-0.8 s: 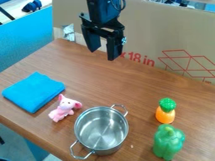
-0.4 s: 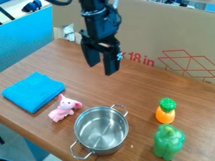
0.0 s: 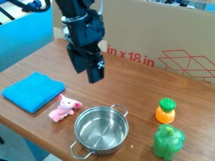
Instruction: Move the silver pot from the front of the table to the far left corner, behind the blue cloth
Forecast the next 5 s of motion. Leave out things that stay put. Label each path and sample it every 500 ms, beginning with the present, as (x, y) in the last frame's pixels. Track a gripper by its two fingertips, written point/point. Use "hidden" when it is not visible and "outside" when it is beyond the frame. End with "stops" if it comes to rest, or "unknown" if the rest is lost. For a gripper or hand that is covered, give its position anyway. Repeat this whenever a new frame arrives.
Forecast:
silver pot: (101, 131) (101, 131) (101, 131) (101, 131) (101, 131) (102, 127) (108, 106) (113, 85) (111, 31) (86, 29) (70, 34)
black robot gripper: (80, 72)/(92, 82) (67, 89)/(81, 104) (67, 98)/(81, 115) (70, 104)/(84, 122) (74, 111)/(87, 128) (77, 113)/(91, 129) (83, 93)/(93, 103) (89, 73)/(95, 78) (85, 28)/(88, 29) (62, 27)/(66, 28) (48, 32)/(52, 33)

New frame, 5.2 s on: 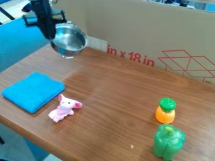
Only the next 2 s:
silver pot: (69, 40) (65, 53) (60, 54) (58, 57) (58, 57)
black robot gripper: (48, 39)/(52, 39) (45, 54)/(49, 54) (40, 54)/(45, 53) (25, 40)/(44, 39) (52, 46)/(73, 52)

